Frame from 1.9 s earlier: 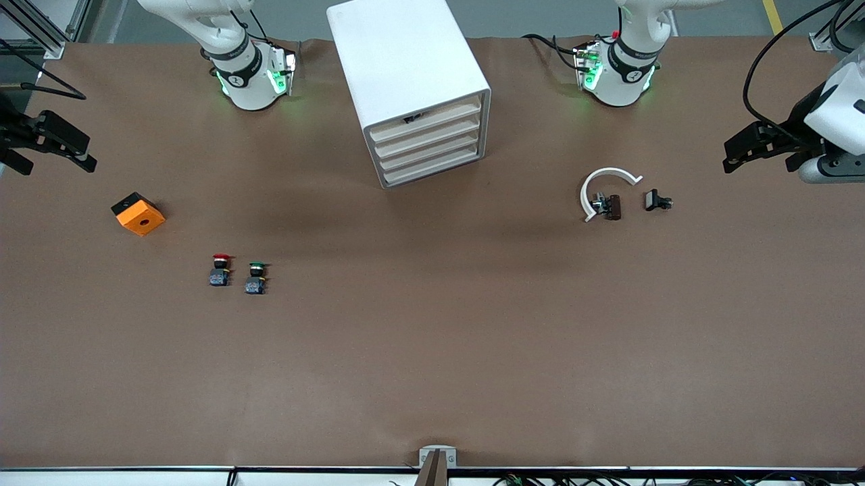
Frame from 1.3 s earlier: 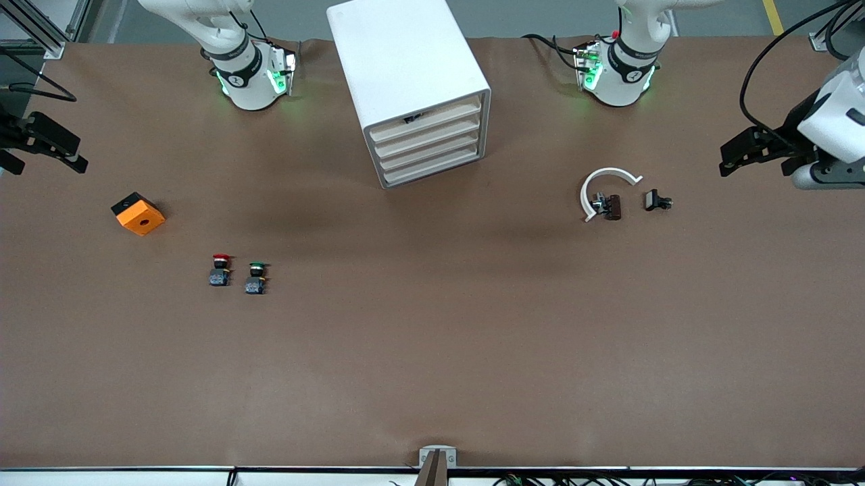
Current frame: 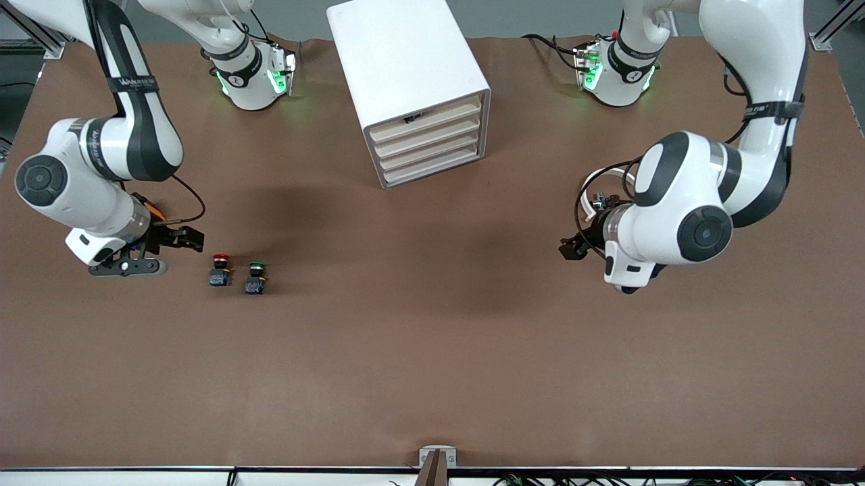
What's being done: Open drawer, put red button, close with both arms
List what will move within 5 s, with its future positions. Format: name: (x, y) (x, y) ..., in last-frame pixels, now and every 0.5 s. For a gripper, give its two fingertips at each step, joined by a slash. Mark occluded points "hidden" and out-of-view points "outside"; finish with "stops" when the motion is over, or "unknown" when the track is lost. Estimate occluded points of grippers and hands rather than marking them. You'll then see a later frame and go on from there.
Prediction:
red push button: (220, 270) (220, 270) (220, 270) (220, 270) (219, 270) (218, 267) (213, 245) (261, 219) (320, 194) (370, 181) (419, 168)
white cabinet drawer: (415, 105) (415, 105) (415, 105) (415, 105) (415, 105) (415, 105) (415, 105) (418, 111) (421, 120) (428, 137) (434, 153)
robot's left gripper: (564, 243)/(596, 216) (521, 242)/(543, 208) (499, 239)/(506, 201) (482, 211)/(486, 176) (464, 191)/(465, 160) (440, 166)/(437, 139) (428, 147)/(427, 129) (425, 136)/(424, 132) (434, 152)/(434, 149) (447, 184)/(446, 179) (458, 221)/(455, 194)
robot's right gripper: (157, 250)/(197, 248) (175, 271)/(213, 269) (191, 281)/(226, 279) (194, 280)/(229, 278) (206, 278)/(224, 277) (210, 274)/(225, 273) (197, 256)/(215, 257) (240, 221)/(259, 226) (307, 194)/(324, 202) (360, 173)/(376, 184) (409, 162)/(422, 173)

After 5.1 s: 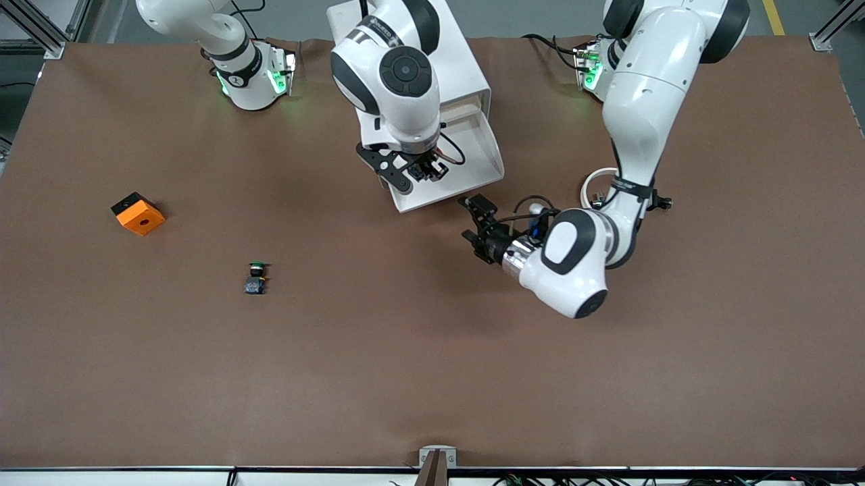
white cabinet drawer: (435, 157) (435, 157) (435, 157) (435, 157) (435, 157) (435, 157) (435, 157) (435, 157) (428, 139) (418, 114) (415, 105)
robot's left gripper: (463, 230)/(459, 200) (508, 274)/(506, 238) (553, 299)/(556, 257) (577, 301)/(596, 263) (576, 291)/(609, 264) (530, 275)/(567, 258) (478, 250)/(514, 240) (454, 216)/(489, 210) (432, 187)/(467, 182) (418, 159)/(452, 155) (419, 160)/(453, 154)
robot's right gripper: (413, 163)/(426, 175) (417, 169)/(427, 183) (418, 168)/(429, 183) (414, 158)/(437, 189) (392, 147)/(418, 181) (327, 145)/(365, 174) (229, 159)/(276, 175) (136, 169)/(184, 175) (114, 175)/(163, 177) (97, 168)/(146, 167) (88, 170)/(138, 169)

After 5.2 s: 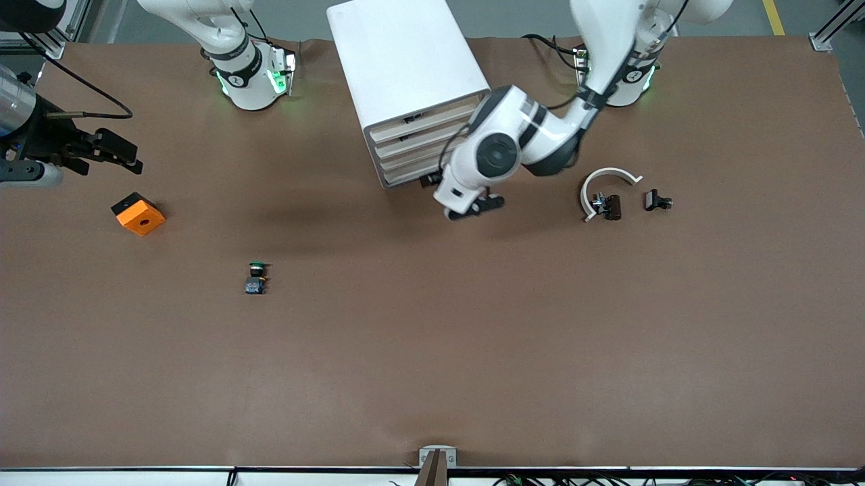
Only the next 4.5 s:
robot's left gripper: (430, 181)/(465, 172) (507, 258)/(542, 241) (600, 284)/(641, 269) (675, 266)/(723, 252) (714, 221)/(768, 211) (727, 212)/(783, 203) (740, 179)/(798, 169) (753, 162)/(810, 156) (744, 161)/(802, 156) (745, 161)/(803, 155)

